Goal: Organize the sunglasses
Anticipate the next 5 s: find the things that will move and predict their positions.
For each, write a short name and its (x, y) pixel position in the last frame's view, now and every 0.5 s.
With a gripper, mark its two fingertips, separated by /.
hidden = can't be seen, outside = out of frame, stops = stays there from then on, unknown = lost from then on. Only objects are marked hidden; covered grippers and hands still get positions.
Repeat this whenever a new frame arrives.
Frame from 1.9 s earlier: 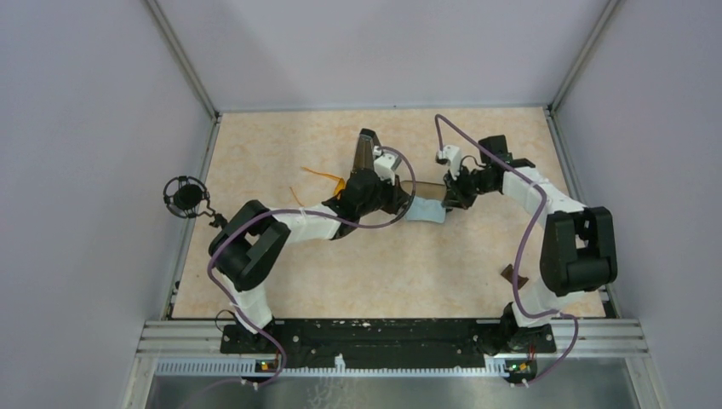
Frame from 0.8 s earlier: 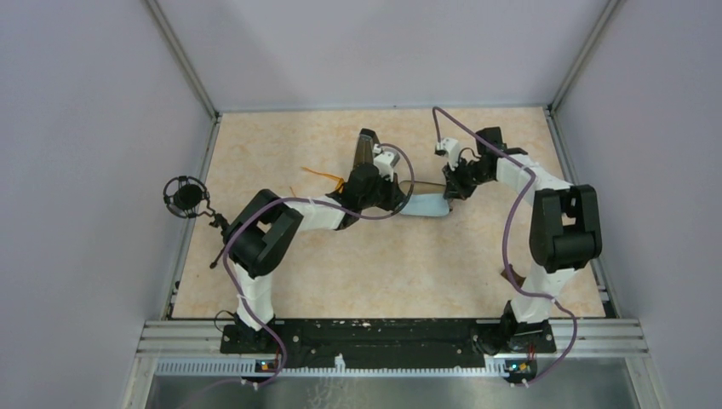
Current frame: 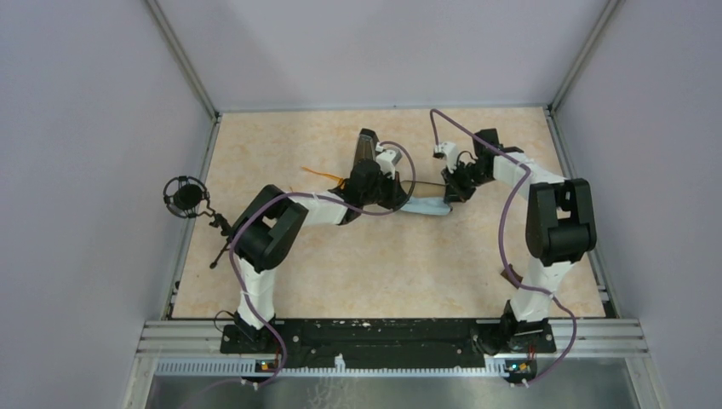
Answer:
orange sunglasses: (323, 195) (323, 195) (323, 195) (323, 195) (323, 195) (323, 195) (323, 195) (323, 195) (323, 197) (323, 199) (335, 209)
robot's left gripper: (407, 197)/(407, 197) (406, 196)/(406, 196) (406, 198)/(406, 198) (404, 197)/(409, 199) (387, 174)/(402, 178) (330, 190)/(349, 194) (326, 186)/(338, 190) (330, 199)/(333, 200) (330, 200)/(333, 201) (327, 203)/(332, 205) (329, 210)/(329, 210)
robot's right gripper: (445, 201)/(445, 201) (444, 203)/(444, 203) (444, 202)/(444, 202) (443, 203)/(445, 200) (443, 185)/(449, 179) (443, 210)/(451, 199) (442, 217)/(450, 206) stops

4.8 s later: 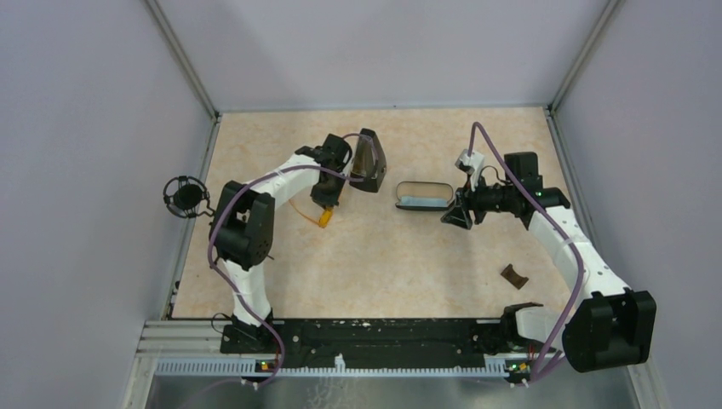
orange sunglasses: (322, 202) (354, 219) (379, 236) (384, 250) (388, 246) (388, 225) (384, 207) (382, 203) (390, 203) (394, 202) (385, 204)
robot's left gripper: (327, 209)/(329, 210) (342, 215)/(342, 215) (371, 250)/(371, 250) (378, 260)/(378, 260) (378, 259)/(378, 259) (382, 232)/(382, 232) (384, 218)/(384, 218) (382, 215)/(382, 215) (390, 216)/(390, 216) (395, 215)/(395, 215) (388, 214)/(388, 214)
robot's right gripper: (442, 218)/(449, 207) (443, 216)/(448, 208) (434, 204)/(436, 202) (389, 249)/(388, 246) (410, 210)/(411, 207) (397, 208)/(399, 206) (380, 198)/(379, 198) (391, 207)/(388, 205) (382, 206)/(382, 205) (382, 208)/(380, 206) (383, 202)/(384, 195)

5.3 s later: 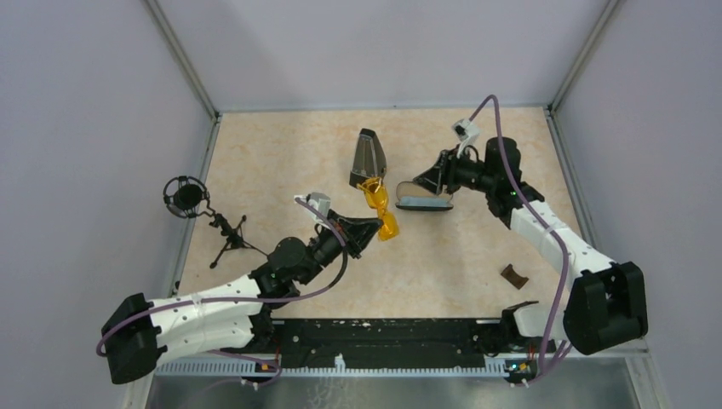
orange sunglasses: (379, 208) (352, 229) (351, 241) stops
robot's left gripper: (381, 220)/(381, 220) (358, 238)/(358, 238) (353, 251)/(353, 251) (354, 254)/(357, 249) (340, 262)/(346, 253) (335, 261)/(338, 257) (331, 244)/(335, 237) (335, 243)/(337, 239) (333, 247)/(334, 244) (335, 245)/(336, 242) (327, 241)/(330, 236)
robot's right gripper: (412, 180)/(422, 175) (418, 203)/(429, 193) (392, 251)/(400, 236) (378, 253)/(386, 236) (365, 255)/(373, 237) (365, 248)/(371, 234) (366, 247)/(372, 234) (365, 248)/(371, 235) (365, 249)/(370, 236) (365, 259)/(374, 241) (362, 255)/(372, 238)

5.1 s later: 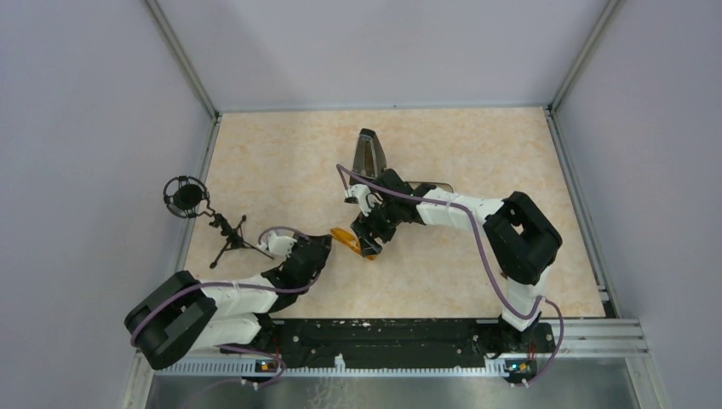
orange sunglasses: (352, 244) (352, 244) (353, 243) (353, 243) (352, 243) (352, 243) (353, 242) (360, 237) (367, 218) (375, 195) (400, 189)
robot's left gripper: (326, 241)/(329, 236) (328, 241)/(330, 236) (326, 234)/(330, 228) (329, 235)/(330, 233) (330, 236)/(331, 234) (330, 236)/(331, 234) (330, 236)/(331, 234) (326, 229)/(331, 221) (317, 241)/(322, 233) (316, 244)/(322, 236) (318, 248)/(324, 239)
robot's right gripper: (362, 255)/(372, 238) (363, 255)/(372, 238) (363, 255)/(372, 238) (363, 255)/(373, 239) (361, 256)/(373, 240) (360, 258)/(372, 242) (362, 256)/(368, 248) (374, 248)/(378, 237) (386, 226)/(387, 213) (394, 200)/(394, 187) (419, 192)/(419, 180)

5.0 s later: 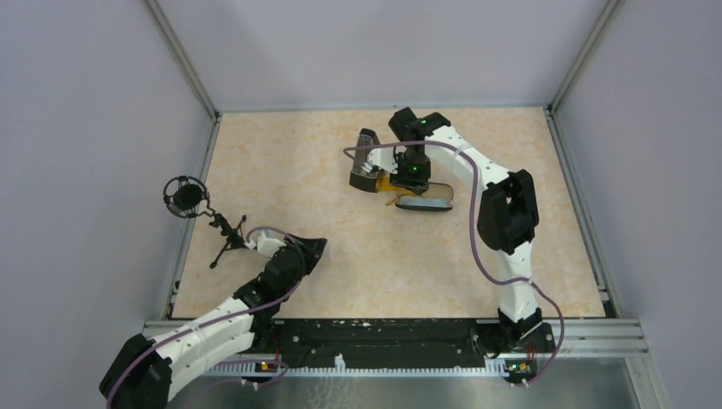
orange sunglasses: (400, 189) (410, 194) (420, 198) (423, 202) (423, 202) (422, 200) stops
robot's left gripper: (318, 248)/(324, 239) (319, 247)/(325, 239) (319, 248)/(325, 239) (319, 248)/(325, 240) (318, 248)/(324, 239) (318, 247)/(324, 239) (318, 248)/(324, 239) (317, 248)/(324, 240) (317, 249)/(324, 241) (319, 250)/(328, 242) (356, 241)/(368, 238)
robot's right gripper: (419, 192)/(419, 180) (429, 200)/(429, 189) (439, 203)/(437, 192) (443, 208)/(440, 198) (443, 206)/(438, 196) (444, 202)/(439, 193) (446, 193)/(441, 183) (441, 195)/(435, 185) (438, 199)/(430, 188) (436, 195)/(427, 179) (427, 178)/(423, 160)

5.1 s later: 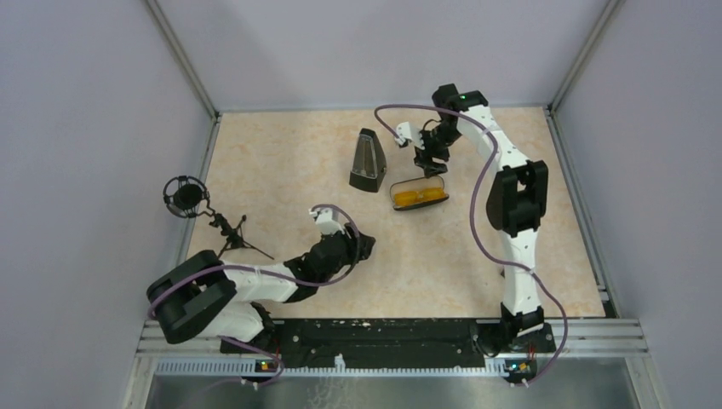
black glasses case: (419, 193) (419, 194) (420, 203) (422, 213) (424, 215) stops
orange sunglasses: (419, 197) (419, 197) (420, 206) (421, 215) (423, 218) (424, 217) (424, 216) (424, 216) (424, 216) (424, 216) hidden
robot's left gripper: (360, 241)/(373, 239) (384, 249)/(397, 249) (396, 246)/(408, 245) (399, 243)/(411, 241) (398, 240)/(410, 237) (396, 234)/(406, 230) (400, 228)/(406, 224) (408, 225)/(413, 221) (411, 224)/(415, 221) stops
robot's right gripper: (426, 177)/(422, 159) (420, 183)/(418, 168) (427, 193)/(426, 183) (436, 219)/(435, 210) (434, 221)/(436, 213) (431, 206)/(434, 199) (435, 199)/(438, 194) (440, 198)/(443, 194) (439, 204)/(439, 203) (434, 205)/(434, 204) (424, 228)/(424, 228)

